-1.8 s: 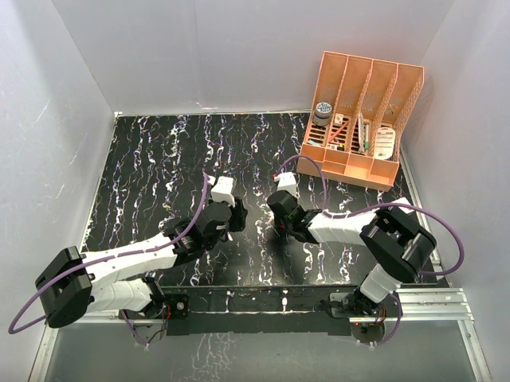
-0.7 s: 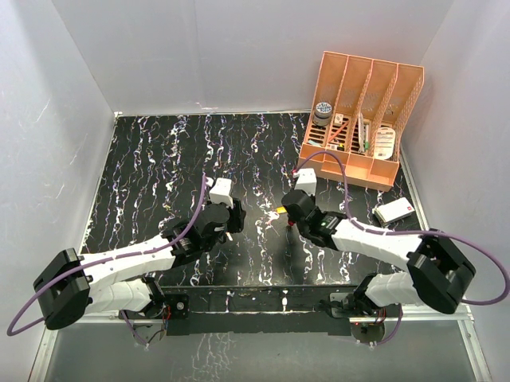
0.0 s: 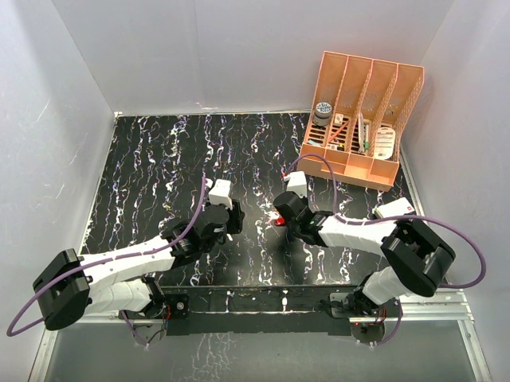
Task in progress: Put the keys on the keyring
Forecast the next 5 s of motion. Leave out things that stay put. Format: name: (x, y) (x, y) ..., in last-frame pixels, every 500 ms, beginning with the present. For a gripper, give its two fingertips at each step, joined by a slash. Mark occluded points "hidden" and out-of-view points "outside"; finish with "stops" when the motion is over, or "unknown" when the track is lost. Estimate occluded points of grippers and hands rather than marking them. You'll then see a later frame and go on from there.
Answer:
key with red tag: (279, 221) (276, 222) (274, 223) (279, 218) (290, 208) (297, 202) (300, 201) (297, 203) (292, 207) (283, 206) (281, 205)
key with yellow tag: (280, 211) hidden hidden hidden (280, 211) (280, 211) (281, 210) (279, 207) (275, 201) stops
metal keyring: hidden hidden hidden hidden hidden hidden hidden hidden (293, 198) (284, 197) (281, 196)
robot's left gripper: (233, 210)/(243, 212) (233, 210)/(243, 212) (248, 214)/(257, 218) (254, 215)/(263, 219) (266, 214)/(272, 218) (272, 211)/(279, 216) (273, 210)/(278, 213) (273, 207)/(274, 208) (273, 199)/(274, 200) (273, 191)/(275, 193) (276, 192)/(277, 193)
robot's right gripper: (291, 208)/(293, 207) (288, 209)/(289, 209) (284, 206)/(285, 206) (287, 200)/(288, 200) (299, 190)/(300, 190) (306, 189)/(307, 189) (308, 188)/(309, 188) (307, 188)/(309, 188) (297, 194)/(299, 194) (286, 190)/(287, 190) (283, 189)/(284, 189)

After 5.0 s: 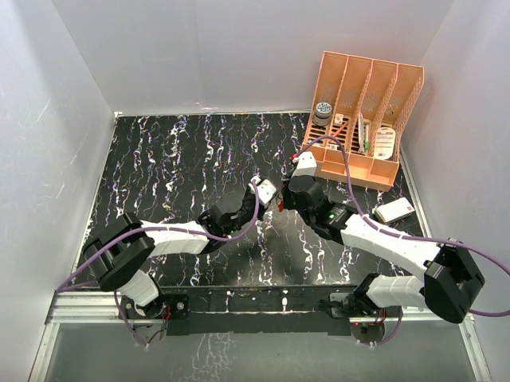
robot's left gripper: (276, 192)/(277, 193) (277, 193)/(278, 195) (278, 192)/(279, 194) (278, 194)/(279, 195) (278, 196)/(279, 198) (246, 185)/(262, 197) (217, 199)/(234, 203) (219, 216)/(235, 218) (220, 221)/(235, 222) (221, 222)/(235, 224) (230, 221)/(237, 223)

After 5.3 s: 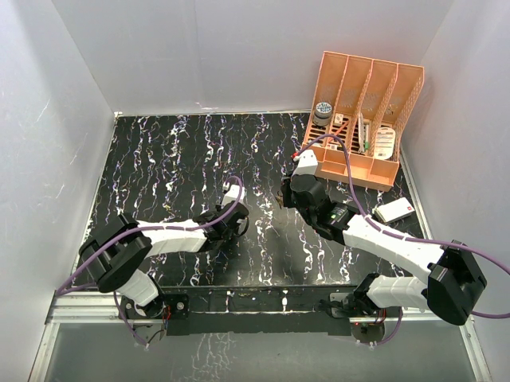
robot's left gripper: (228, 221)/(233, 223) (223, 219)/(225, 220) (221, 205)/(229, 208) (222, 208)/(234, 212) (221, 215)/(234, 219) (225, 215)/(233, 218) (226, 215)/(233, 217) (225, 216)/(231, 217) (227, 217)/(229, 218) stops

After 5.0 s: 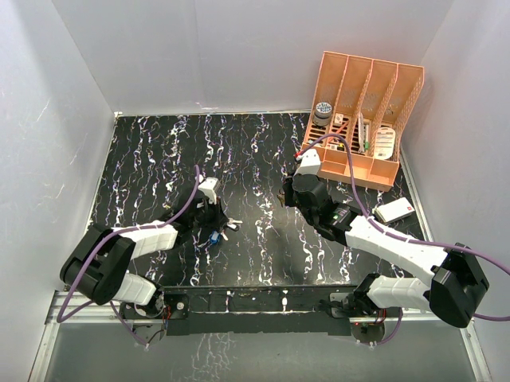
robot's left gripper: (225, 218)/(227, 219) (219, 211)/(228, 213) (217, 215)/(226, 217) (218, 219)/(229, 222) (219, 221)/(229, 225) (222, 219)/(229, 222) (222, 219)/(227, 221) (222, 220)/(226, 221) (220, 217)/(224, 219) (222, 211)/(225, 212) (225, 206)/(230, 208)

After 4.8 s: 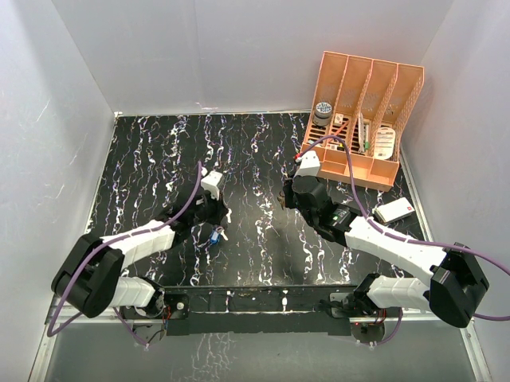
key with red tag: (283, 201) (283, 201) (283, 201) (283, 201) (283, 202) (283, 203) (283, 203) (282, 204) (277, 205) (274, 203) (273, 203)
key with black tag: (227, 216) (227, 216) (228, 216) (228, 214) (228, 212) (228, 211) (229, 208) (232, 199) (252, 197) (265, 197) (269, 196)
metal keyring: (284, 193) (284, 193) (284, 193) (284, 193) (284, 194) (284, 195) (284, 195) (282, 195) (277, 195) (274, 194) (273, 193)
robot's left gripper: (227, 210)/(229, 210) (222, 206)/(229, 207) (221, 210)/(228, 211) (220, 206)/(227, 207) (221, 204)/(228, 205) (223, 204)/(226, 205) (225, 203)/(226, 204) (234, 188)/(236, 188) (253, 192)/(255, 193) (265, 192)/(266, 193) (266, 191)/(267, 192)
robot's right gripper: (284, 187)/(286, 187) (284, 187)/(286, 187) (284, 187)/(286, 187) (285, 187)/(286, 187) (285, 187)/(286, 187) (285, 188)/(286, 188) (285, 188)/(287, 188) (284, 189)/(285, 189) (277, 189)/(279, 189) stops

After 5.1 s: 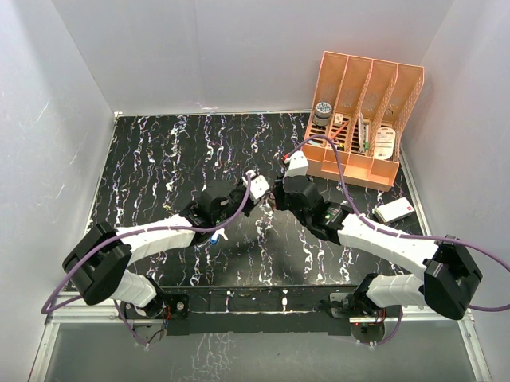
robot's left gripper: (266, 191)/(267, 193) (269, 192)/(270, 193) (270, 193)/(271, 194) (265, 194)/(269, 201) (240, 188)/(254, 199) (212, 209)/(226, 212) (212, 219)/(224, 218) (210, 224)/(222, 222) (212, 226)/(222, 224) stops

